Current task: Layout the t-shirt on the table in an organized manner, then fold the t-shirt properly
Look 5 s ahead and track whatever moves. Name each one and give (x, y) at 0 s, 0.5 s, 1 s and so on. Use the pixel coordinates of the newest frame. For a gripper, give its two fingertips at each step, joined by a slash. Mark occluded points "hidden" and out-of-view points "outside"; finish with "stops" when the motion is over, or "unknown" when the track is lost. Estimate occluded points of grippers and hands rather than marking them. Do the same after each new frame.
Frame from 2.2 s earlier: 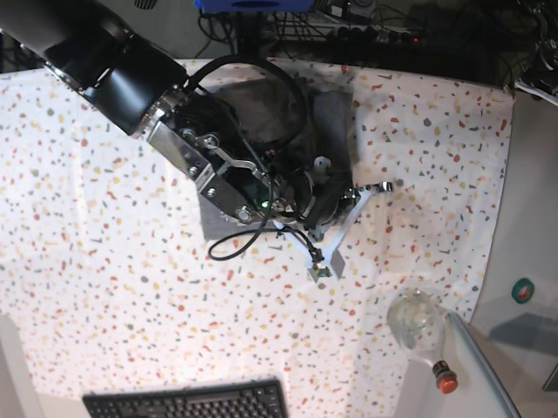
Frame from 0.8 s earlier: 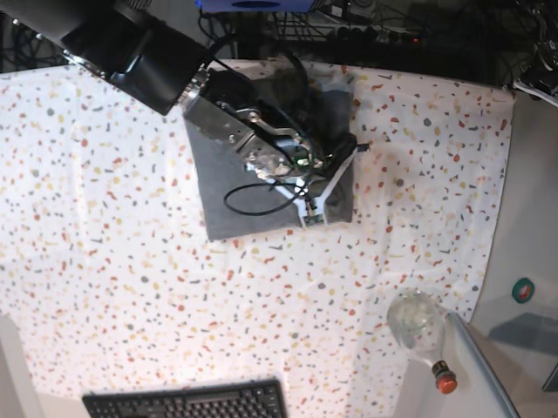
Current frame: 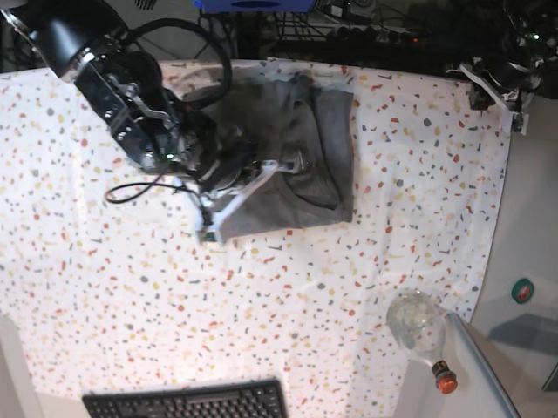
gray t-shirt: (272, 157) (272, 157) (270, 158) (263, 158) (252, 154) (241, 155) (229, 160) (222, 165) (215, 174) (216, 181) (216, 181)
robot's left gripper: (471, 108)/(471, 108) (397, 150)/(355, 143) (337, 162)/(300, 156) (316, 157)/(313, 158) (313, 201)/(310, 198) (231, 200)/(231, 196) (215, 202)/(215, 197) (214, 207)/(214, 203) (206, 237)/(210, 212) (215, 312)/(201, 267) (382, 263)/(381, 263)
robot's right gripper: (248, 190)/(248, 190) (176, 174)/(175, 174) (145, 184)/(144, 184) (88, 179)/(88, 179) (73, 161)/(73, 161) (65, 140)/(65, 140) (65, 139)/(65, 138) (65, 141)/(65, 141) (66, 141)/(66, 141) (67, 145)/(67, 145) (113, 232)/(103, 229)

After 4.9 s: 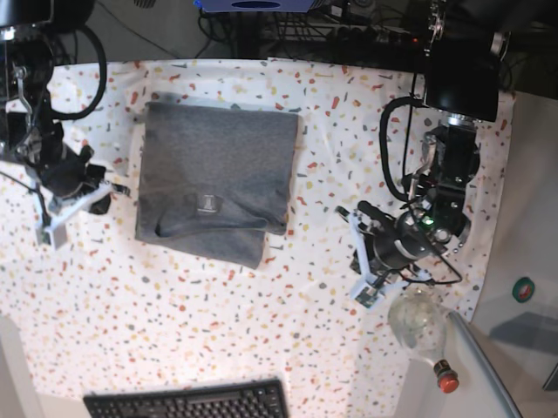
robot's left gripper: (355, 267)/(355, 267) (386, 248)/(347, 218) (289, 238)/(259, 199) (275, 260)/(244, 222) (259, 246)/(247, 230) (268, 229)/(265, 208) (271, 246)/(268, 225) (267, 247)/(265, 226) (264, 244)/(263, 222) (277, 242)/(276, 220) (280, 233)/(279, 212)
robot's right gripper: (98, 209)/(98, 209) (145, 244)/(113, 236) (136, 244)/(104, 237) (137, 245)/(105, 237) (137, 245)/(105, 237) (137, 241)/(105, 233) (137, 241)/(105, 234) (136, 245)/(104, 237) (140, 241)/(108, 232) stops

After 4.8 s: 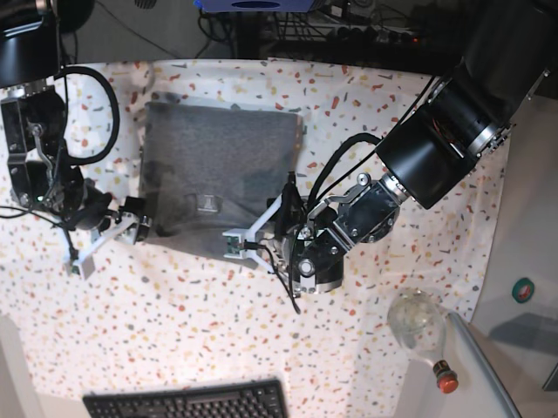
robot's left gripper: (277, 236)/(276, 215) (268, 236)/(267, 214) (270, 237)/(268, 216) (264, 222)/(264, 210) (262, 227)/(262, 226) (246, 246)/(246, 246) (257, 251)/(257, 250) (264, 267)/(262, 230) (270, 255)/(266, 219) (264, 253)/(259, 218) (260, 241)/(257, 219)
robot's right gripper: (140, 241)/(108, 233) (140, 241)/(109, 233) (140, 241)/(109, 233) (140, 242)/(109, 233) (140, 241)/(109, 233) (140, 246)/(109, 238) (156, 262)/(120, 256) (156, 265)/(120, 258) (157, 263)/(121, 257) stops

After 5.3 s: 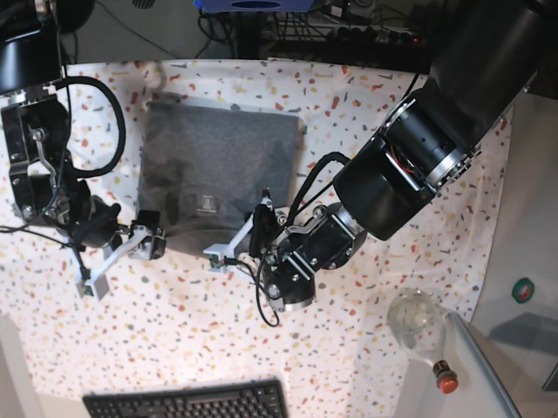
gray t-shirt: (216, 184) (213, 186) (211, 189) (210, 189) (210, 189) (210, 189) (210, 189) (210, 189) (210, 189) (210, 189) (208, 194)
robot's left gripper: (261, 239)/(258, 219) (259, 230)/(259, 228) (235, 253)/(234, 252) (250, 240)/(250, 239) (246, 238)/(246, 236) (229, 274)/(228, 227) (353, 257)/(334, 228) (487, 121)/(487, 121) (501, 88)/(501, 87) (498, 88)/(498, 88) (492, 79)/(492, 79)
robot's right gripper: (156, 259)/(121, 253) (157, 256)/(121, 249) (145, 263)/(110, 254) (147, 278)/(109, 270) (145, 267)/(106, 258) (125, 262)/(87, 251) (116, 242)/(78, 232) (185, 261)/(141, 266) (275, 247)/(235, 269) (247, 247)/(237, 251) (240, 261)/(239, 261)

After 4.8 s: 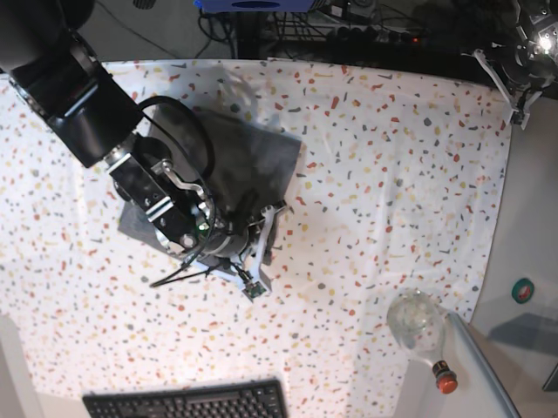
gray t-shirt: (210, 189) (206, 200) (199, 213) (192, 217) (192, 217) (192, 217) (187, 215) (186, 214) (186, 214) (186, 213) (189, 206)
robot's left gripper: (491, 80)/(491, 80) (495, 87)/(494, 87) (494, 85)/(494, 85) (495, 85)/(494, 85) (493, 84)/(493, 84) (492, 87)/(492, 87) (492, 87)/(492, 87) (492, 87)/(492, 87) (441, 137)/(440, 137) (257, 266)/(257, 266) (226, 231)/(226, 231)
robot's right gripper: (256, 256)/(255, 257) (226, 285)/(225, 286) (199, 303)/(198, 303) (172, 302)/(171, 302) (141, 296)/(108, 291) (132, 246)/(99, 244) (95, 235)/(95, 234) (96, 229)/(96, 228) (75, 244)/(65, 241) (128, 205)/(128, 205) (136, 206)/(136, 206)

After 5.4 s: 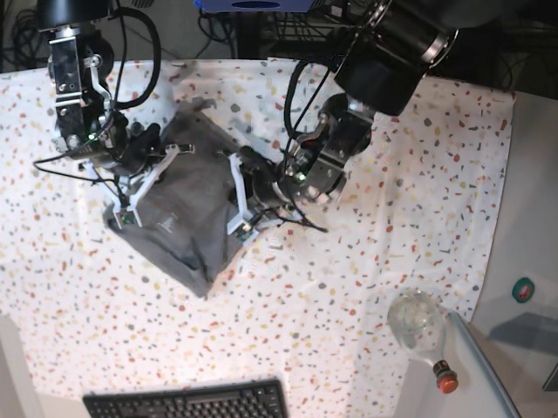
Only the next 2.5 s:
gray t-shirt: (192, 200) (200, 169) stops
robot's left gripper: (235, 202)/(235, 202) (227, 139)/(227, 138) (243, 165)/(243, 164) (339, 7)/(339, 7) outside (338, 4)/(338, 4)
robot's right gripper: (160, 186)/(160, 186) (140, 169)/(139, 169) (137, 164)/(137, 164) (84, 28)/(83, 28) outside outside

